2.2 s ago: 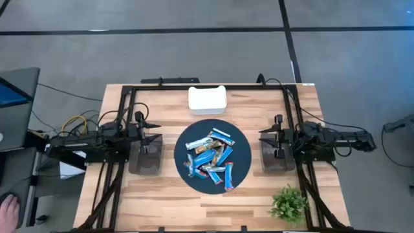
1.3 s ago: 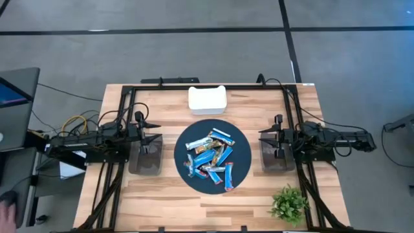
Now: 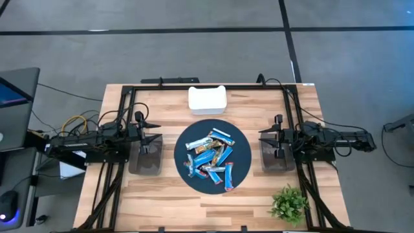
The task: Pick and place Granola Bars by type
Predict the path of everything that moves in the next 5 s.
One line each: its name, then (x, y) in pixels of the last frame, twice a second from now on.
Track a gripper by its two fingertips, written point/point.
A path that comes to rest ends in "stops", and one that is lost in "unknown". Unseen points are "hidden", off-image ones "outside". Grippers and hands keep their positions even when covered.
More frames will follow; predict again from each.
robot's left gripper: (162, 127)/(163, 134) (162, 127)/(163, 134) (162, 127)/(163, 134) (162, 127)/(162, 134) (162, 127)/(162, 135) (162, 129)/(162, 136) (161, 131)/(161, 139) (141, 121)/(144, 129) (173, 125)/(173, 134) (189, 157)/(186, 164) (192, 165)/(188, 172)
robot's right gripper: (258, 139)/(258, 133) (258, 139)/(258, 133) (258, 139)/(258, 132) (260, 137)/(260, 131) (261, 137)/(260, 130) (261, 134)/(261, 128) stops

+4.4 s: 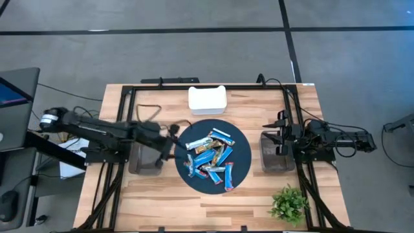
robot's left gripper: (188, 151)/(185, 158) (189, 165)/(186, 172) (193, 166)/(190, 172) (194, 168)/(191, 174) (195, 170)/(192, 175) (198, 171)/(196, 175) (197, 172)/(197, 172) (201, 166)/(201, 166) (204, 160)/(204, 160) (201, 164)/(201, 164) (200, 162)/(197, 166)

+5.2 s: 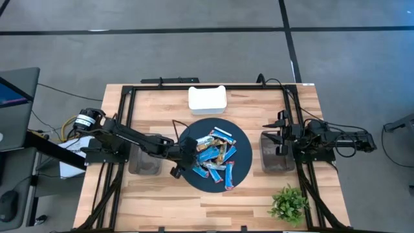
silver and blue granola bar: (196, 160) (196, 158) (196, 156) hidden hidden hidden hidden (148, 145) (149, 145) hidden (151, 145)
robot's left gripper: (197, 158)/(194, 164) (196, 159)/(194, 163) (196, 158)/(196, 158) (198, 145)/(198, 145) (171, 142)/(171, 142) (153, 144)/(153, 144) (154, 140)/(155, 145) (171, 124)/(173, 128) (168, 124)/(171, 128) (157, 112)/(161, 116) (192, 144)/(193, 150)
robot's right gripper: (262, 133)/(263, 127) (262, 133)/(263, 127) (262, 133)/(263, 127) (262, 133)/(263, 127) (262, 133)/(263, 127) (262, 133)/(263, 127) (262, 136)/(262, 130) (257, 142)/(257, 135) (230, 147)/(228, 140) (215, 134)/(214, 128) (219, 132)/(217, 126)

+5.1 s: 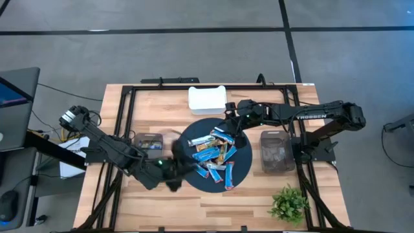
robot's left gripper: (200, 160)/(199, 165) (204, 127)/(201, 133) (192, 117)/(191, 123) (182, 116)/(181, 122) (179, 113)/(179, 119) (179, 112)/(179, 118) (181, 111)/(180, 117) (180, 112)/(180, 118) (187, 139)/(184, 145) (194, 157)/(190, 162) (196, 159)/(193, 163)
robot's right gripper: (219, 134)/(217, 127) (226, 159)/(223, 154) (223, 164)/(220, 159) (221, 162)/(219, 158) (221, 156)/(221, 156) (240, 148)/(240, 148) (262, 150)/(262, 150) (270, 147)/(272, 144) (245, 154)/(246, 146) (241, 155)/(242, 149) (240, 157)/(241, 151)

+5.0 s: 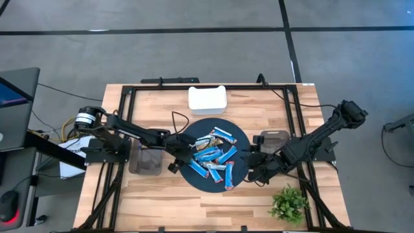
blue granola bar: (197, 167) (197, 167) (197, 167) (196, 166) (196, 166) (196, 166) (197, 167) (203, 150) (207, 126) (205, 100) (203, 92)
robot's left gripper: (196, 159)/(193, 163) (193, 160)/(191, 165) (193, 159)/(190, 165) (192, 158)/(189, 165) (192, 157)/(189, 163) (191, 158)/(189, 162) (191, 158)/(190, 160) (192, 155)/(192, 156) (200, 120)/(200, 121) (195, 96)/(195, 96) (195, 92)/(195, 93)

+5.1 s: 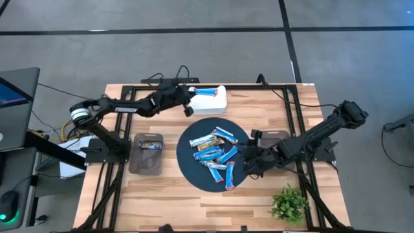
blue granola bar: (204, 92) (211, 93) (208, 107) stops
silver granola bar: (214, 165) (214, 165) (214, 165) (214, 165) (214, 165) (214, 165) (214, 165) (217, 162) (222, 160) hidden hidden
robot's left gripper: (196, 93)/(197, 93) (203, 94)/(203, 95) (201, 94)/(203, 99) (198, 115)/(198, 121) (185, 145)/(184, 150) (180, 146)/(179, 150) stops
robot's right gripper: (237, 150)/(238, 144) (240, 149)/(241, 144) (239, 148)/(240, 143) (229, 164)/(227, 158) (224, 164)/(222, 158) (216, 168)/(214, 162) (216, 168)/(214, 163) (215, 166)/(215, 166) (213, 160)/(213, 160) (242, 144)/(242, 144) (271, 146)/(271, 146)

